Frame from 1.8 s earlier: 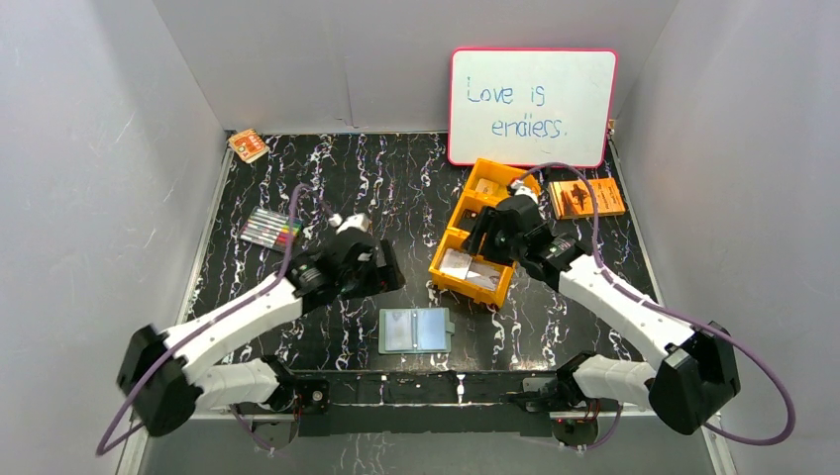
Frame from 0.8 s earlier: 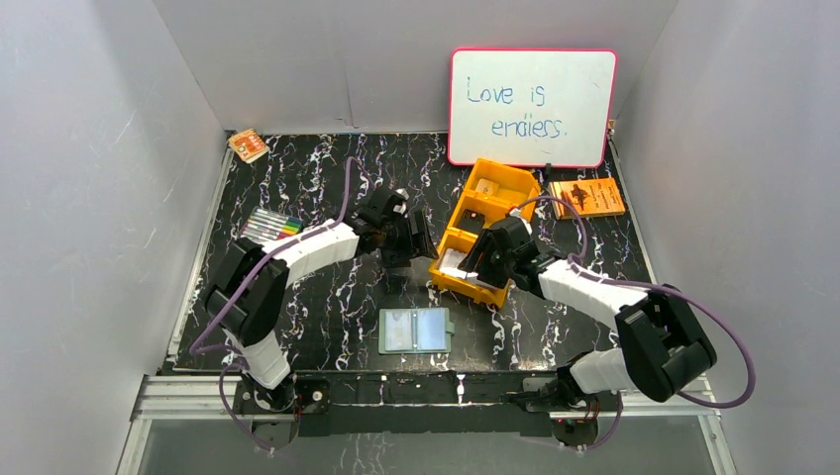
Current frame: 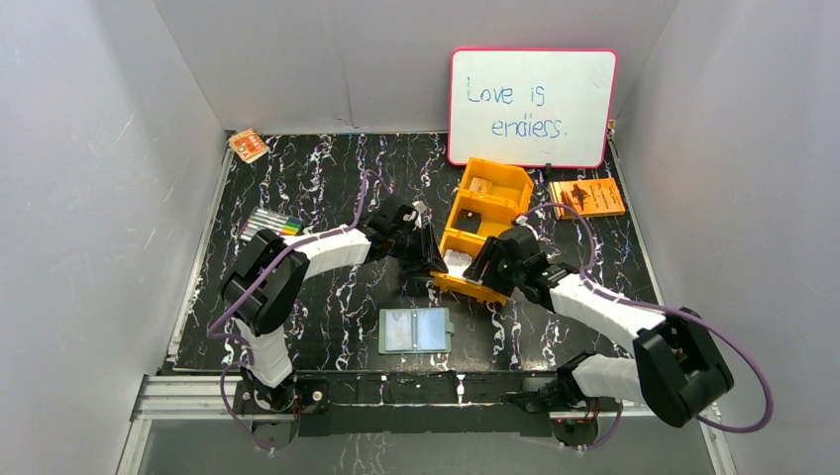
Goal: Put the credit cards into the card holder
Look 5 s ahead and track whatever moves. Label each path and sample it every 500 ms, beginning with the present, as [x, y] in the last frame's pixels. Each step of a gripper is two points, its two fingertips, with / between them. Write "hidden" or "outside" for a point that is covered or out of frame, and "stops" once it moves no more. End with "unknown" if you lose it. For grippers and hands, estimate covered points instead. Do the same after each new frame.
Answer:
robot's right gripper: [465, 273]/[483, 282] [462, 269]/[480, 281] [458, 272]/[468, 277] [469, 277]/[474, 280] [471, 280]/[481, 285] [464, 282]/[476, 288] [463, 282]/[469, 284] [446, 278]/[449, 279] [447, 268]/[459, 270] [467, 280]/[480, 282] [468, 281]/[487, 284]

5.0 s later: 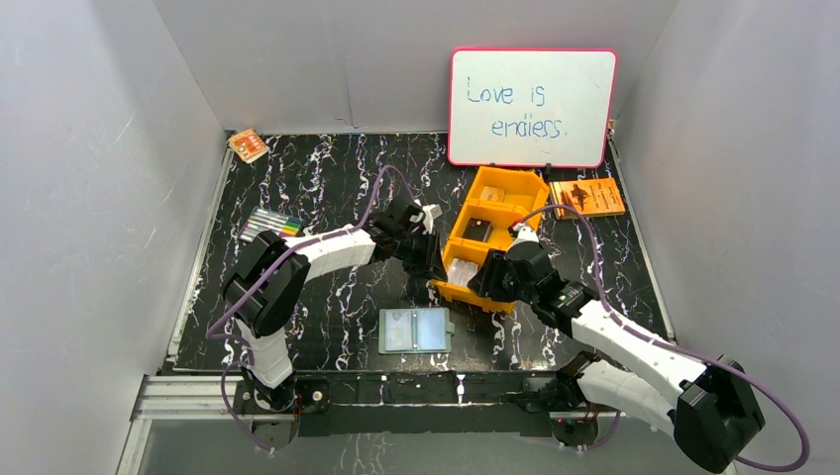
silver credit card: [476, 278] [468, 279] [467, 269] [469, 265] [469, 265] [469, 265] [466, 263] stops
robot's left gripper: [441, 279]/[446, 279] [432, 263]/[436, 265] [439, 244]/[443, 246] [419, 228]/[447, 243] [370, 229]/[406, 231] [342, 250]/[379, 244] stops
robot's right gripper: [469, 283]/[483, 286] [467, 265]/[488, 268] [469, 283]/[488, 287] [473, 274]/[490, 284] [479, 256]/[490, 274] [469, 254]/[478, 272] [467, 253]/[476, 271] [460, 248]/[469, 265] [466, 254]/[468, 259] [470, 254]/[471, 255] [476, 257]/[476, 257]

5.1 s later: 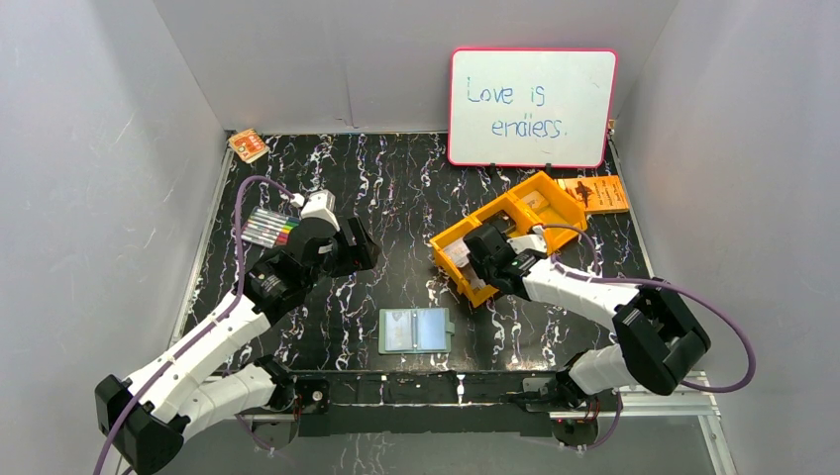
silver credit card: [466, 257] [477, 227] [459, 224] [456, 270] [449, 324] [442, 323] [440, 325] [429, 326] stops
robot's left gripper: [347, 254]/[379, 248] [341, 254]/[372, 246] [341, 260]/[376, 247] [353, 293]/[384, 283] [367, 311]/[395, 300] [367, 311]/[394, 301] [352, 326]/[377, 315] [356, 332]/[371, 325] [358, 335]/[371, 330] stops
robot's right gripper: [476, 257]/[476, 257] [484, 224]/[484, 224] [464, 222]/[464, 222] [456, 290]/[456, 290] [450, 324]/[450, 324] [442, 318]/[442, 318] [439, 322]/[439, 322] [427, 320]/[427, 320] [427, 322]/[427, 322] [428, 320]/[428, 320] [426, 328]/[426, 328]

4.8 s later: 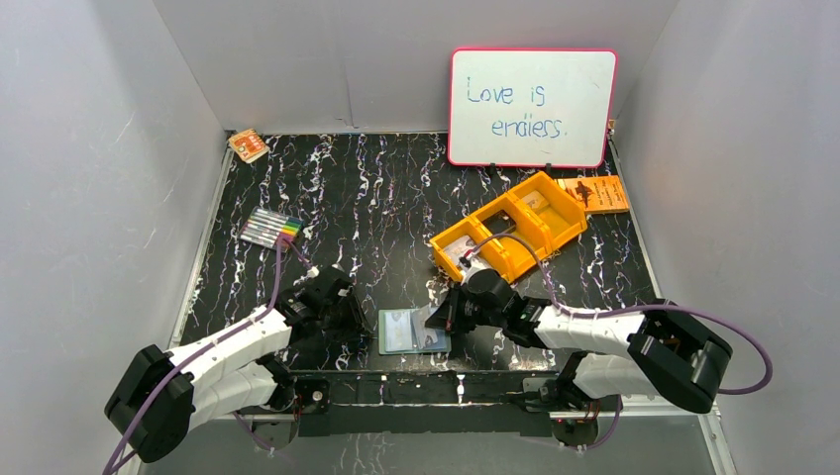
silver credit card: [425, 327] [425, 327] [424, 327] [424, 327] [423, 327] [421, 327] [420, 328] [418, 329] [415, 329] [413, 329] [408, 327]

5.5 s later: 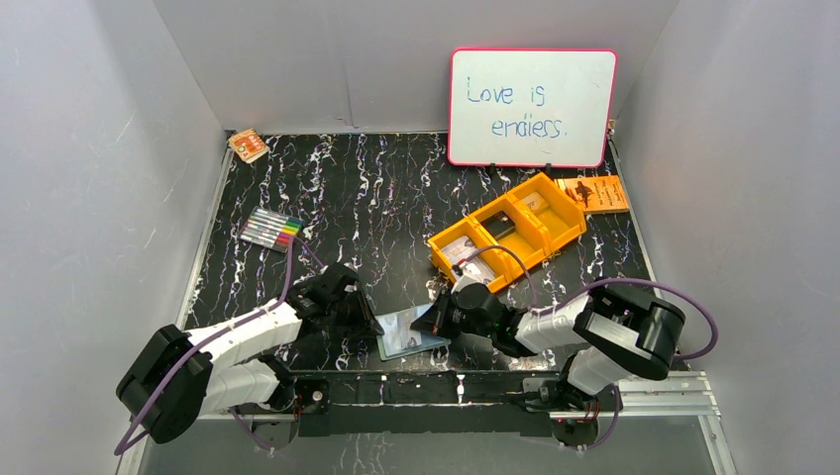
silver credit card: [409, 328] [407, 328] [407, 331] [406, 334] [403, 336] [401, 339] stops
robot's right gripper: [412, 325]/[412, 325] [410, 326]/[410, 326] [410, 328]/[410, 328] [409, 331]/[409, 331] [402, 335]/[406, 335] [400, 339]/[411, 339] [392, 340]/[404, 338] [390, 342]/[406, 339] [396, 335]/[410, 333] [415, 339]/[415, 339] [410, 341]/[410, 341]

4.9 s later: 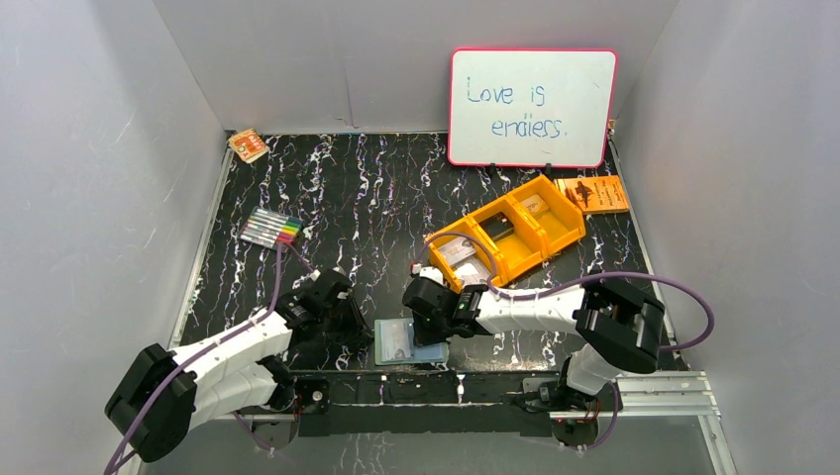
robot's left gripper: [368, 336]/[372, 334] [373, 335]/[377, 333] [364, 336]/[368, 333] [348, 316]/[363, 308] [332, 321]/[359, 304] stops
robot's right gripper: [416, 341]/[416, 341] [410, 341]/[410, 341] [411, 329]/[411, 329] [449, 266]/[471, 272] [477, 246]/[496, 262] [469, 248]/[485, 262] [463, 248]/[477, 261] [459, 257]/[472, 271] [459, 254]/[471, 267] [461, 256]/[468, 263] [464, 257]/[466, 260]

